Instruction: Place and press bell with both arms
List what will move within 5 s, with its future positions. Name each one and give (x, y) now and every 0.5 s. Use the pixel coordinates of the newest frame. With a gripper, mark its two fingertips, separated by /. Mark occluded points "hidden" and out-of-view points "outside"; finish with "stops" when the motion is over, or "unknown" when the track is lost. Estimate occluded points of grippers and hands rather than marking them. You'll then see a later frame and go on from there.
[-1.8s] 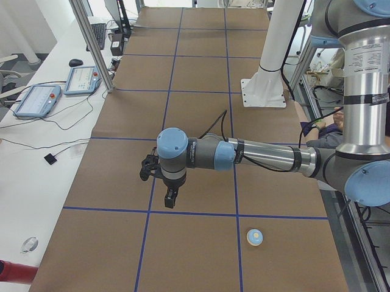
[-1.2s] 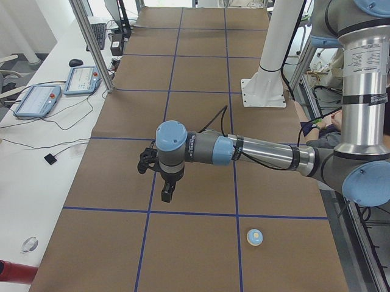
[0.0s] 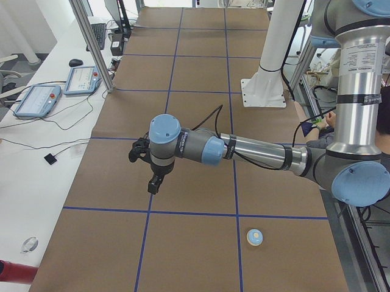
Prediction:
robot's left gripper: (158, 191)/(169, 173) (170, 206)/(179, 187) (190, 218)/(199, 199) (214, 232)/(220, 212) (238, 243)/(242, 222) (245, 247)/(248, 225) (242, 240)/(244, 219) (246, 241)/(248, 221) (250, 245)/(252, 225) (252, 245)/(254, 226) (254, 247)/(256, 227)

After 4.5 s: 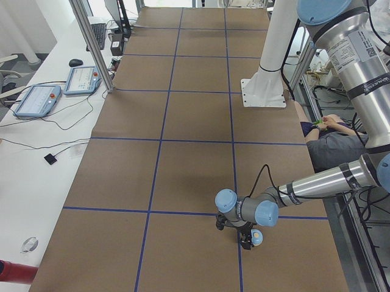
small blue bell: (255, 237) (255, 237) (255, 237) (255, 237) (247, 226) (240, 214) (232, 203) (208, 181) (194, 151) (182, 120) (178, 96)
robot's left gripper: (252, 245)/(254, 226) (254, 248)/(256, 228) (254, 247)/(257, 228) (254, 245)/(257, 231) (252, 240)/(255, 226) (247, 226)/(250, 212) (231, 210)/(235, 197) (205, 186)/(210, 175) (180, 155)/(185, 145) (170, 124)/(175, 115) (176, 100)/(179, 93)

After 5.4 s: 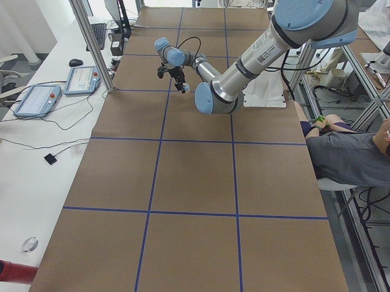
robot's left gripper: (186, 92)/(187, 86) (189, 94)/(190, 87) (190, 94)/(191, 88) (189, 94)/(191, 86) (180, 90)/(182, 81) (171, 98)/(174, 88) (164, 124)/(171, 113) (153, 156)/(165, 144) (157, 197)/(168, 179) (168, 216)/(177, 195) (170, 217)/(179, 197)
robot's right gripper: (199, 6)/(197, 1) (198, 6)/(197, 1) (198, 6)/(197, 1) (198, 6)/(196, 1) (196, 5)/(194, 0) (192, 4)/outside (190, 5)/(187, 1) (189, 12)/(187, 8) (187, 20)/(186, 16) (183, 37)/(184, 32) (182, 63)/(185, 57)

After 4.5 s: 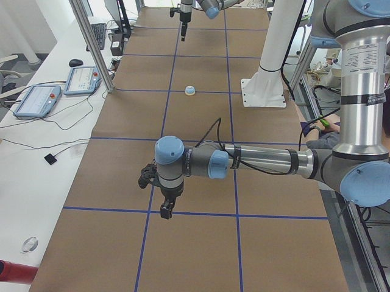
robot's right gripper: (183, 39)/(184, 34) (182, 65)/(185, 58) (183, 80)/(185, 75) (190, 84)/(190, 84) (193, 87)/(193, 87) (192, 87)/(192, 87) (191, 87)/(191, 87) (191, 88)/(191, 88) (191, 88)/(191, 88) (186, 82)/(186, 82) (175, 67)/(177, 64)

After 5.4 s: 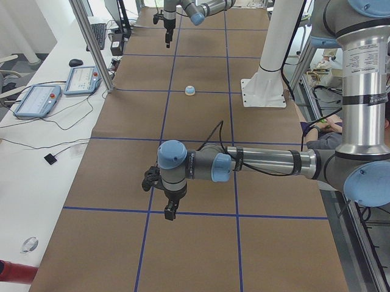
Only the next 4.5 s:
robot's left gripper: (173, 217)/(181, 196) (175, 209)/(183, 188) (178, 215)/(185, 193) (176, 220)/(183, 200) stops
robot's right gripper: (168, 49)/(171, 43) (170, 25)/(169, 19) (183, 8)/(182, 2) (196, 3)/outside stops

